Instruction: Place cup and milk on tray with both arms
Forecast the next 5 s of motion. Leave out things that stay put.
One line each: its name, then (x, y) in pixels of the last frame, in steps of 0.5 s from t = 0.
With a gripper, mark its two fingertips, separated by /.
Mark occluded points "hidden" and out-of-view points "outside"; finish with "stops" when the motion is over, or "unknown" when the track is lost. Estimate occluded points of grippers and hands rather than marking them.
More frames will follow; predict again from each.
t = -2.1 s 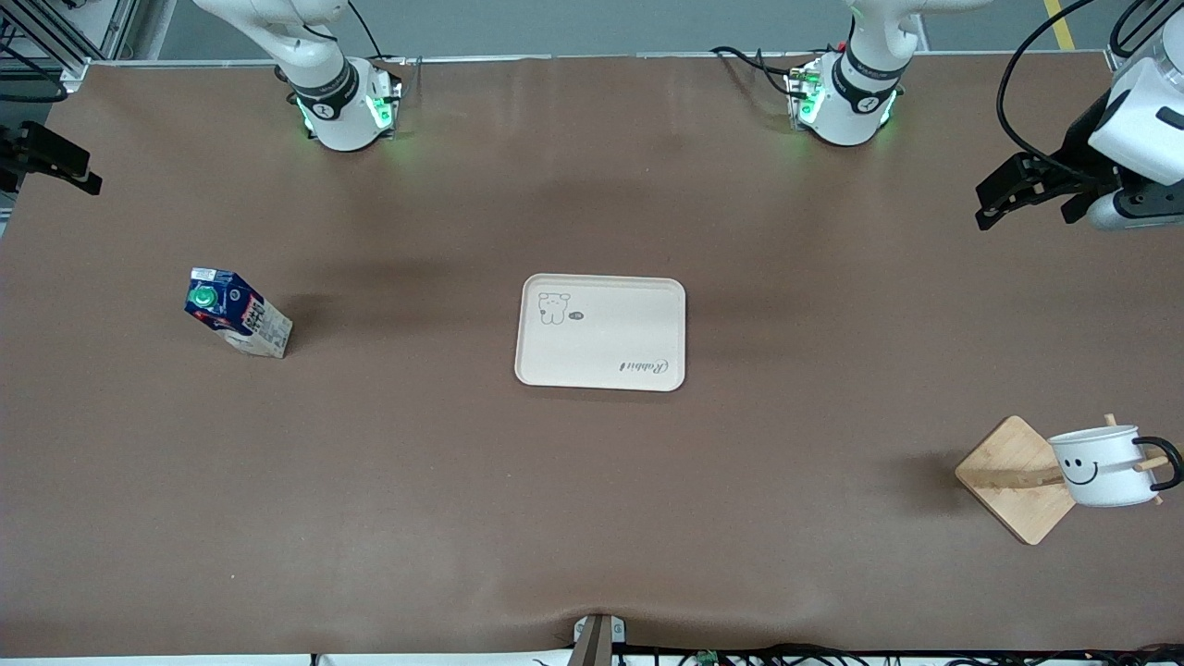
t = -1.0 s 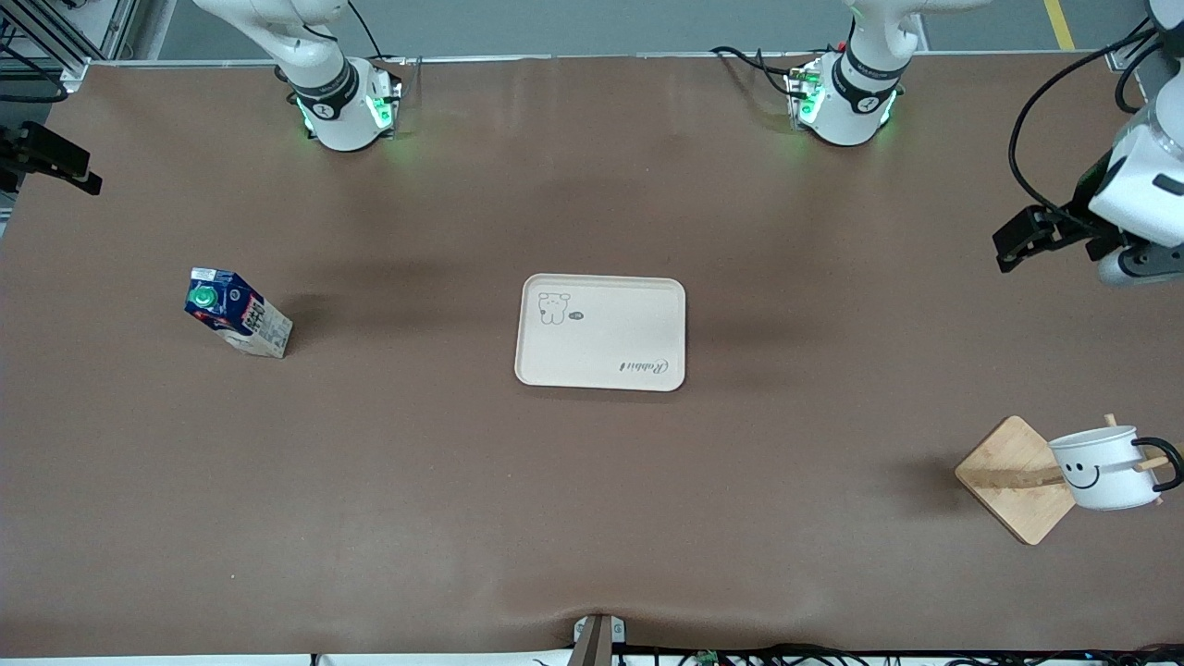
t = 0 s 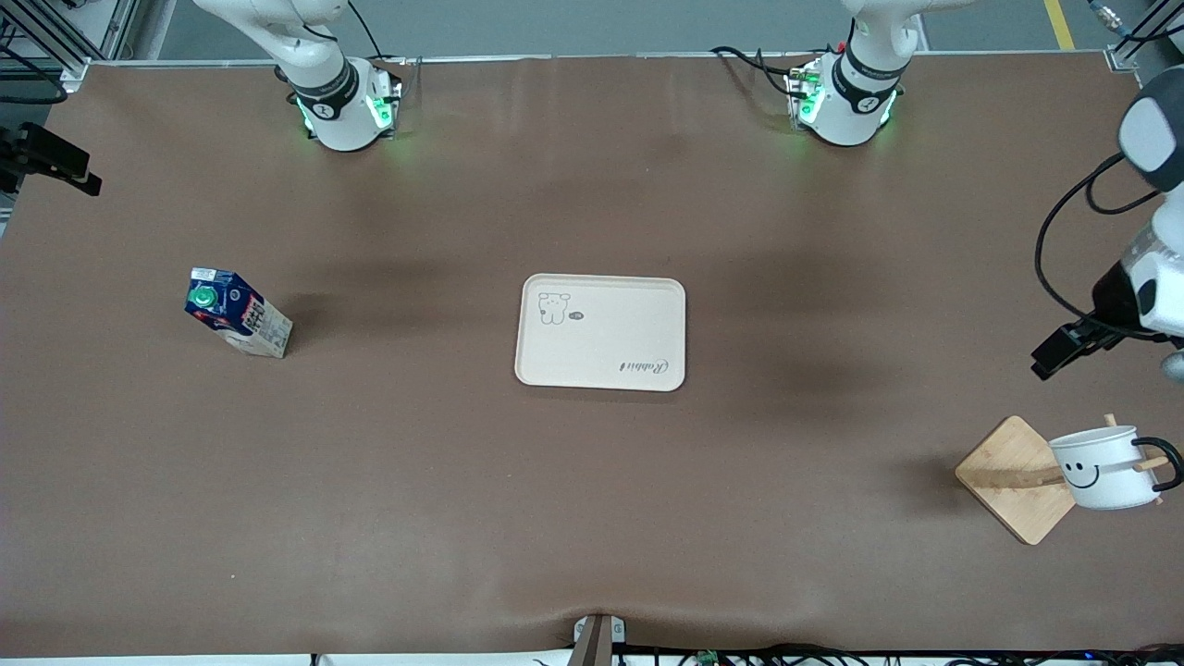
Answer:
white smiley cup: (1106, 466) (1106, 466) (1106, 466) (1106, 466) (1106, 466) (1107, 467) (1111, 474) (1115, 485) (1107, 489) (1079, 476) (1033, 446)
robot's left gripper: (1041, 374)/(1099, 346) (1021, 410)/(1062, 379) (1030, 422)/(1069, 394) (1040, 445)/(1076, 423) (1049, 458)/(1081, 439) (1043, 472)/(1070, 458) (1049, 474)/(1063, 467) (1054, 474)/(1058, 473) (1048, 478)/(1052, 476) (1029, 464)/(1033, 462) (990, 430)/(994, 428)
robot's right gripper: (18, 186)/(96, 189) (20, 188)/(98, 191) (20, 188)/(98, 191) (20, 189)/(98, 191) (24, 197)/(100, 200) (37, 217)/(111, 220) (69, 253)/(132, 253) (130, 289)/(187, 293) (159, 294)/(213, 297) (174, 280)/(227, 283) (183, 275)/(234, 284)

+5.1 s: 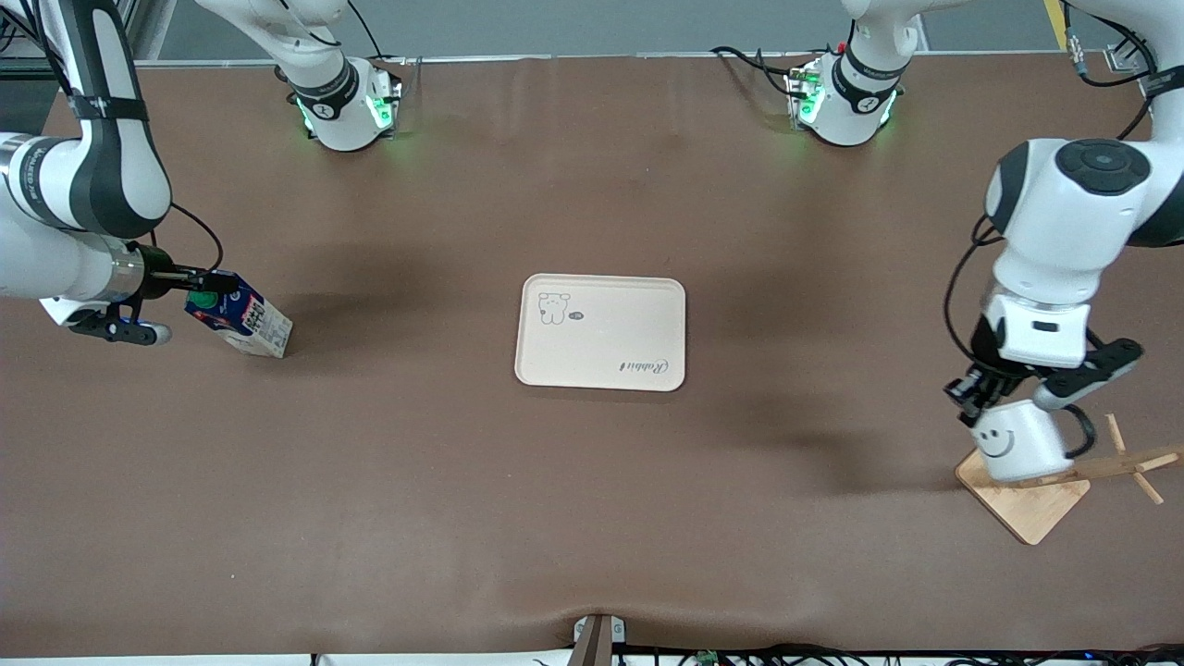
blue and white milk carton: (237, 313) (237, 313) (237, 313) (236, 312) (230, 307) (209, 297) (247, 305) (347, 302) (448, 298) (527, 297) (542, 301)
white smiley cup: (1025, 440) (899, 398) (772, 355) (659, 316) (638, 298) stops
robot's left gripper: (969, 424)/(974, 422) (818, 375)/(821, 373) (681, 333)/(684, 330) (622, 313)/(624, 309) (611, 303)/(613, 300) (612, 303)/(614, 300) (608, 314)/(619, 293) (623, 332)/(654, 287) (716, 385)/(749, 339) (836, 387)/(882, 347) (922, 339)/(986, 311)
robot's right gripper: (182, 275)/(233, 284) (182, 277)/(233, 286) (187, 284)/(237, 293) (205, 291)/(245, 299) (198, 287)/(234, 294) (165, 277)/(207, 283) (202, 279)/(249, 285) (340, 259)/(384, 264) (443, 260)/(487, 267) (511, 273)/(552, 277) (533, 282)/(572, 286)

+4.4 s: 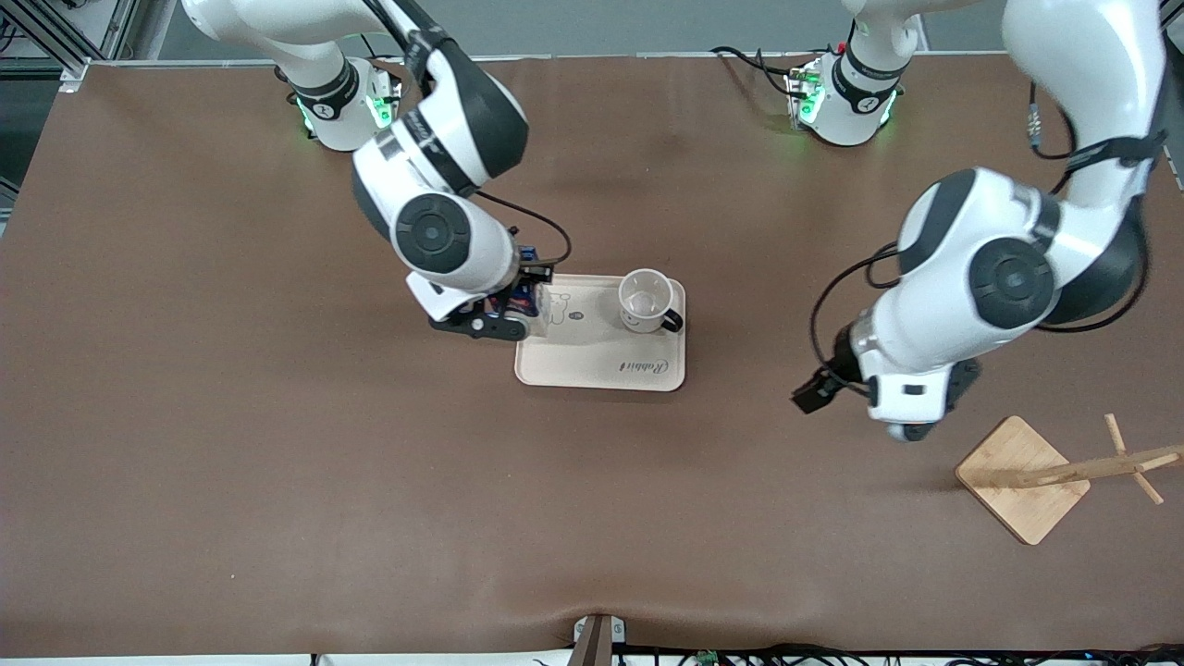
blue and white milk carton: (524, 296) (538, 300) (552, 303) stops
robot's left gripper: (803, 394)/(845, 352) (911, 350)/(970, 318) (992, 300)/(1071, 281) (1040, 247)/(1123, 237) (1010, 221)/(1089, 213) (990, 220)/(1067, 210) stops
robot's right gripper: (496, 270)/(538, 276) (534, 280)/(573, 284) (532, 284)/(571, 288) (529, 290)/(580, 295) (529, 290)/(581, 296) (529, 290)/(581, 296) (529, 292)/(581, 298) (525, 297)/(580, 303) (454, 326)/(512, 340) (234, 300)/(288, 332) (98, 221)/(166, 241)

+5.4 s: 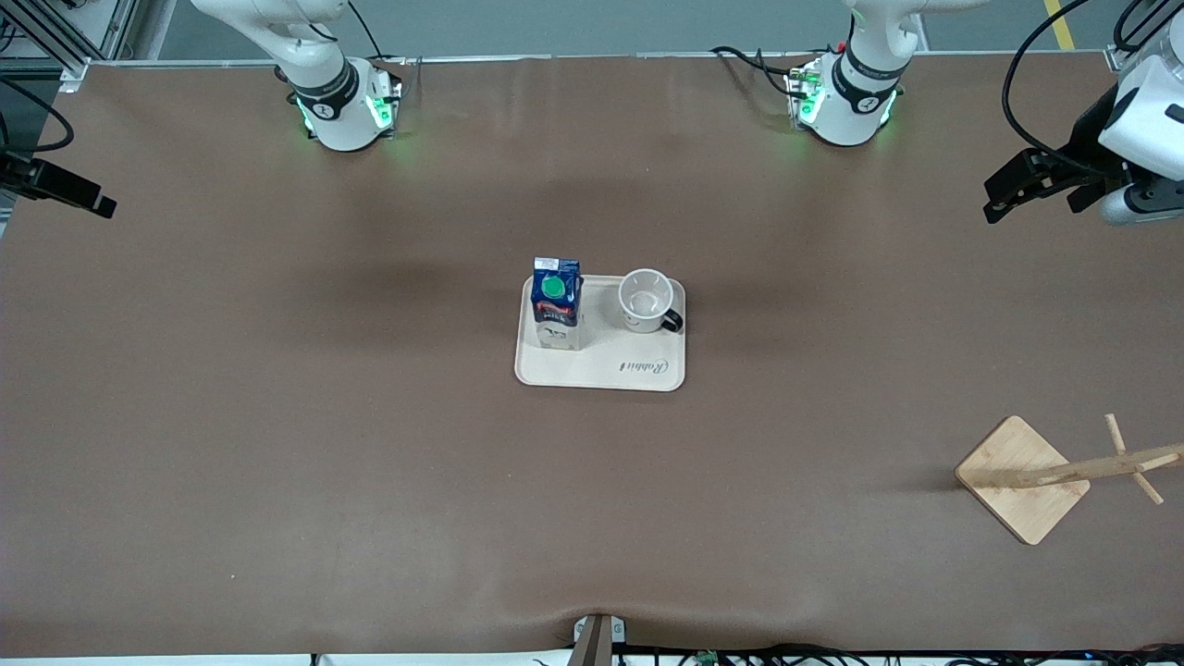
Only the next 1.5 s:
robot's right gripper: (44, 193)/(112, 210) (28, 215)/(98, 231) stops

